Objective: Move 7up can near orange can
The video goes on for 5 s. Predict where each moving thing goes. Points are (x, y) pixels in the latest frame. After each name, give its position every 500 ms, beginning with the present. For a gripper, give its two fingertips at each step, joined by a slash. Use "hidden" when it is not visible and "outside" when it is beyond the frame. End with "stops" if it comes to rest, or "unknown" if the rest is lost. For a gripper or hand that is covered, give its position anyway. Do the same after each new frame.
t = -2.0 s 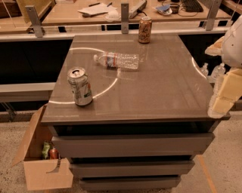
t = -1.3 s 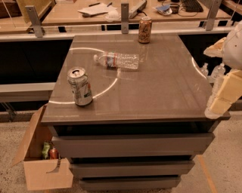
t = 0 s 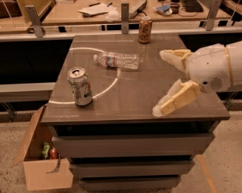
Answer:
silver-green 7up can: (80, 86) (80, 86) (80, 86) (80, 86) (80, 86) (80, 86) (80, 86) (80, 86) (81, 86) (93, 86) (106, 86)
white gripper with yellow fingers: (155, 113)/(161, 54) (151, 113)/(160, 55) (133, 111)/(147, 59) (115, 110)/(131, 61) (101, 109)/(116, 63) (87, 109)/(108, 66) (78, 109)/(101, 68) (73, 103)/(93, 71) (74, 95)/(85, 77) (86, 95)/(99, 78) (98, 95)/(113, 78)

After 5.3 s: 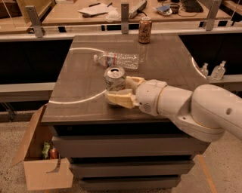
silver-green 7up can: (115, 86) (136, 90) (144, 90) (151, 89) (169, 84) (180, 80) (185, 77) (188, 68) (189, 61) (189, 56) (189, 53)
white gripper with yellow fingers: (106, 95)/(122, 78) (125, 98)/(144, 83) (133, 99)/(152, 84) (143, 96)/(160, 84) (161, 92)/(179, 80) (171, 87)/(191, 75) (175, 85)/(195, 73) (178, 75)/(198, 66) (180, 67)/(199, 60) (180, 60)/(198, 56) (181, 56)/(198, 52)

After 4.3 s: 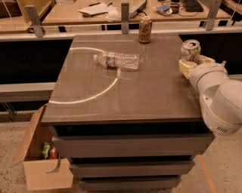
silver-green 7up can: (189, 57) (189, 54) (189, 51) (187, 47) (182, 44) (176, 41) (170, 39) (164, 38) (160, 35) (158, 31) (164, 28)
white gripper with yellow fingers: (180, 61)/(198, 57) (181, 57)/(198, 53) (181, 54)/(198, 50) (179, 50)/(196, 47) (174, 46)/(191, 43) (169, 43)/(185, 40) (163, 41)/(178, 38) (157, 40)/(172, 37) (153, 38)/(168, 35) (152, 34)/(166, 31) (157, 30)/(172, 28)

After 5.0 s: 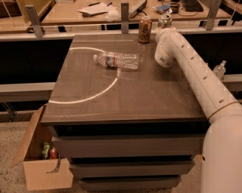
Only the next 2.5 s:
silver-green 7up can: (164, 28) (168, 31) stops
white gripper with yellow fingers: (157, 30)/(172, 28) (151, 33)/(183, 29) (154, 36)/(192, 29) (161, 40)/(202, 28) (169, 43)/(214, 30) (177, 46)/(226, 34)

